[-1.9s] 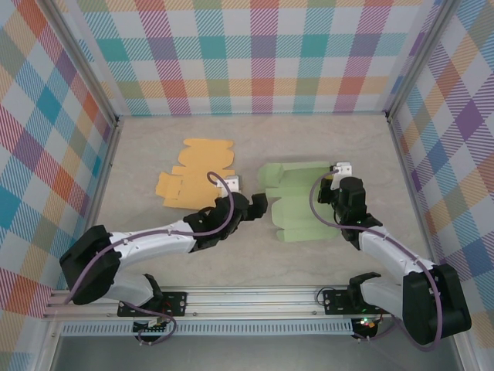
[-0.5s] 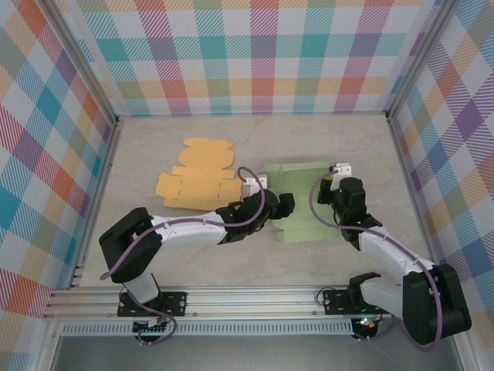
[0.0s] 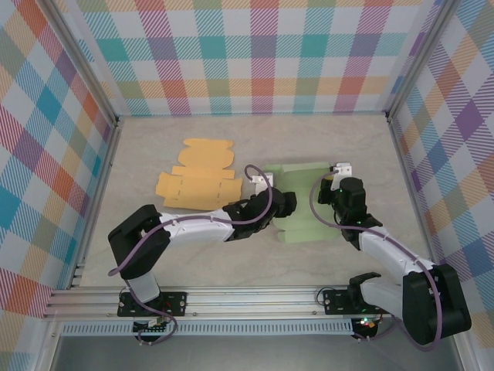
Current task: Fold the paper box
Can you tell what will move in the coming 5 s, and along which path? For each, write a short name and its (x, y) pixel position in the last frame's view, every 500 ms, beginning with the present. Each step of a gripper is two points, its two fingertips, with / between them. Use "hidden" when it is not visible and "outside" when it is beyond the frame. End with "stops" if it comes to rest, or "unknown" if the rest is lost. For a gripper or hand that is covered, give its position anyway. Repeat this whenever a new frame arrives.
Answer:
robot's left gripper: (270, 197)/(290, 196) (284, 190)/(300, 190) (283, 191)/(300, 192) (252, 184)/(271, 187) (211, 172)/(229, 169) (240, 183)/(257, 186) (264, 191)/(279, 200) (273, 180)/(286, 190) (276, 177)/(281, 180) (274, 164)/(277, 165) (263, 163)/(267, 163)

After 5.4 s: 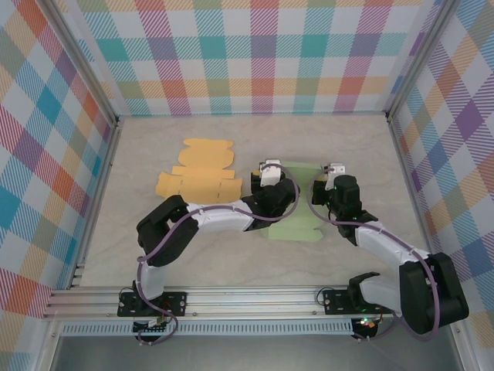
green paper box: (296, 201) (296, 204) (296, 207) (294, 213) (289, 211) (288, 208) stops
robot's left gripper: (257, 171)/(273, 171) (260, 174)/(284, 175) (232, 178)/(260, 176) (203, 183)/(230, 176) (200, 184)/(227, 177) (195, 187)/(221, 179) (197, 189)/(224, 183) (207, 177)/(234, 175) (234, 167)/(252, 170) (242, 180)/(252, 183) (243, 192)/(253, 196)
robot's right gripper: (316, 181)/(317, 181) (318, 181)/(319, 181) (318, 176)/(319, 176) (314, 204)/(315, 204) (305, 207)/(306, 207) (306, 207)/(307, 206) (300, 205)/(313, 199) (295, 178)/(318, 173) (320, 222)/(347, 223) (305, 252)/(315, 256) (300, 231)/(309, 236)

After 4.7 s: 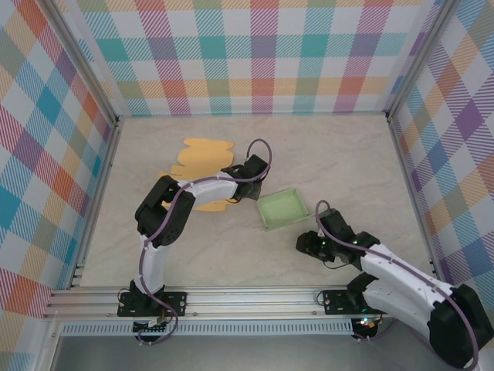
green paper box: (284, 209) (286, 208) (284, 204) (283, 200) (282, 196) (282, 196) (282, 196) (282, 196) (285, 191) (288, 185) (289, 179)
robot's left gripper: (243, 184)/(252, 188) (245, 200)/(255, 204) (266, 226)/(276, 229) (243, 182)/(264, 188) (239, 159)/(254, 173) (255, 164)/(263, 180) (260, 165)/(264, 176) (262, 168)/(264, 174) (269, 175)/(269, 175) (269, 164)/(269, 164) (269, 165)/(269, 165)
robot's right gripper: (298, 245)/(308, 249) (300, 219)/(309, 225) (296, 186)/(303, 192) (330, 178)/(344, 186) (328, 197)/(344, 203) (319, 199)/(336, 203) (306, 200)/(323, 200) (303, 191)/(314, 190) (309, 192)/(313, 191) (312, 178)/(316, 177) (311, 173)/(317, 173)

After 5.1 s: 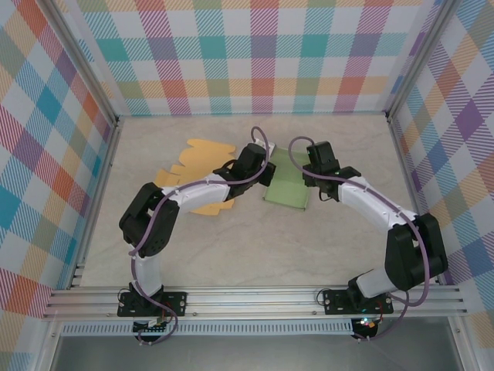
green paper box: (289, 179) (289, 175) (289, 176) (290, 177) (289, 179) (288, 183) (285, 192) (283, 196) stops
robot's left gripper: (269, 165)/(270, 165) (268, 164)/(268, 164) (266, 167)/(266, 167) (267, 168)/(267, 168) (269, 171)/(269, 171) (269, 176)/(269, 176) (262, 185)/(265, 185) (253, 193)/(271, 195) (242, 206)/(264, 209) (230, 187)/(260, 190) (229, 166)/(257, 167)
robot's right gripper: (310, 172)/(317, 172) (307, 167)/(318, 168) (308, 169)/(314, 169) (307, 169)/(308, 169) (308, 176)/(309, 176) (307, 181)/(308, 181) (304, 192)/(304, 192) (304, 198)/(304, 198) (300, 202)/(312, 202) (300, 202)/(327, 203) (295, 172)/(322, 174)

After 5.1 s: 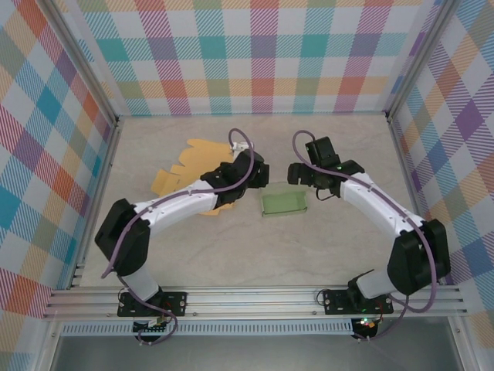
green paper box: (283, 199) (283, 202) (283, 204) (282, 204) (277, 202) (274, 201) (273, 200) (274, 201) (274, 203) stops
robot's left gripper: (234, 167)/(261, 169) (240, 185)/(264, 188) (242, 196)/(260, 196) (247, 199)/(260, 200) (252, 196)/(255, 196) (251, 194)/(252, 193) (246, 197)/(256, 194) (227, 184)/(247, 192) (238, 207)/(250, 237) (241, 198)/(253, 225) (245, 197)/(254, 220)
robot's right gripper: (295, 174)/(321, 176) (300, 193)/(323, 196) (298, 201)/(318, 204) (298, 194)/(317, 200) (295, 198)/(310, 206) (287, 196)/(296, 205) (286, 197)/(291, 202) (289, 195)/(293, 201) (291, 198)/(294, 206) (290, 202)/(293, 211) (290, 202)/(293, 213)

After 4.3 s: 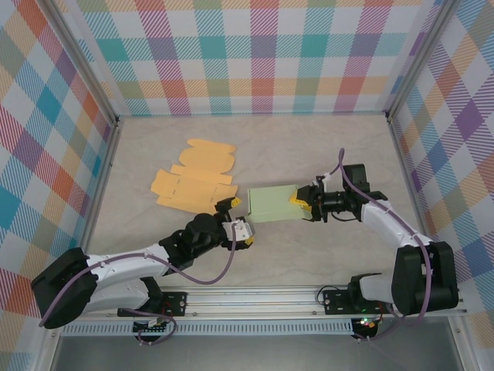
green paper box: (275, 204) (275, 206) (275, 208) (276, 209) (272, 216) (268, 223) (266, 226) stops
robot's left gripper: (241, 203)/(252, 231) (241, 196)/(252, 221) (250, 201)/(256, 220) (253, 205)/(257, 221) (259, 218)/(262, 230) (266, 208)/(269, 221) (254, 197)/(260, 211) (228, 200)/(242, 208) (234, 208)/(245, 212) (234, 210)/(243, 213) (229, 195)/(242, 197)
robot's right gripper: (290, 200)/(293, 209) (290, 202)/(293, 212) (291, 203)/(293, 214) (292, 200)/(296, 216) (295, 196)/(300, 211) (296, 196)/(301, 211) (299, 198)/(305, 213) (299, 219)/(310, 233) (283, 230)/(298, 243) stops

